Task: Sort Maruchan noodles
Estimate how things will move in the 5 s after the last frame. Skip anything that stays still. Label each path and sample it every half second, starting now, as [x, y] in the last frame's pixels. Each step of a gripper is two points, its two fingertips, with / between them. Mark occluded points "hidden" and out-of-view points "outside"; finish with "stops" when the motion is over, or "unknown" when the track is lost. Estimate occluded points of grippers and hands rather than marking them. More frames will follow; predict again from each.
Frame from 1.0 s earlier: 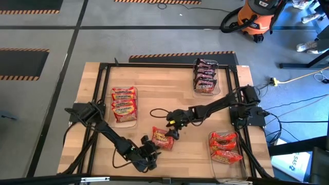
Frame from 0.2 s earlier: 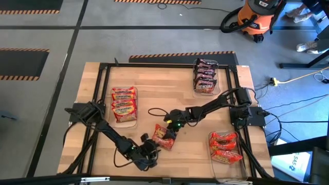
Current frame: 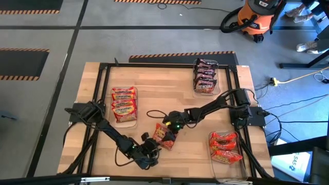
red Maruchan noodle packet: [164, 137] [165, 137] [165, 139] [182, 146] [212, 157] [226, 158] [225, 160] [225, 163] [226, 167] [226, 169] [227, 171]
robot's left gripper: [160, 145]/[162, 148] [160, 144]/[162, 148] [157, 155]/[157, 159] [153, 160]/[154, 165] [156, 157]/[156, 161] [159, 151]/[160, 156] [159, 150]/[160, 155] [160, 150]/[161, 154] [160, 150]/[161, 154] [161, 151]/[162, 155] [162, 151]/[163, 155]
robot's right gripper: [162, 142]/[164, 136] [162, 144]/[163, 140] [163, 145]/[163, 142] [180, 152]/[179, 148] [214, 168]/[213, 163] [229, 165]/[229, 160] [226, 166]/[226, 161] [224, 167]/[224, 162] [223, 168]/[223, 161] [227, 169]/[226, 160] [221, 163]/[221, 156]

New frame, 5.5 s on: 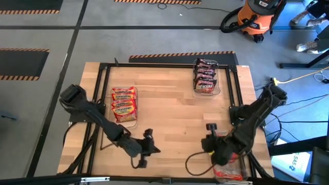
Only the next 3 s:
robot's left gripper: [161, 152]/[161, 152] [150, 124]/[150, 124] [137, 108]/[137, 108] [132, 105]/[132, 105] [130, 102]/[130, 102] stops
robot's right gripper: [203, 145]/[203, 143] [195, 128]/[195, 128] [200, 113]/[199, 113] [211, 109]/[211, 109] [207, 109]/[207, 109] stops

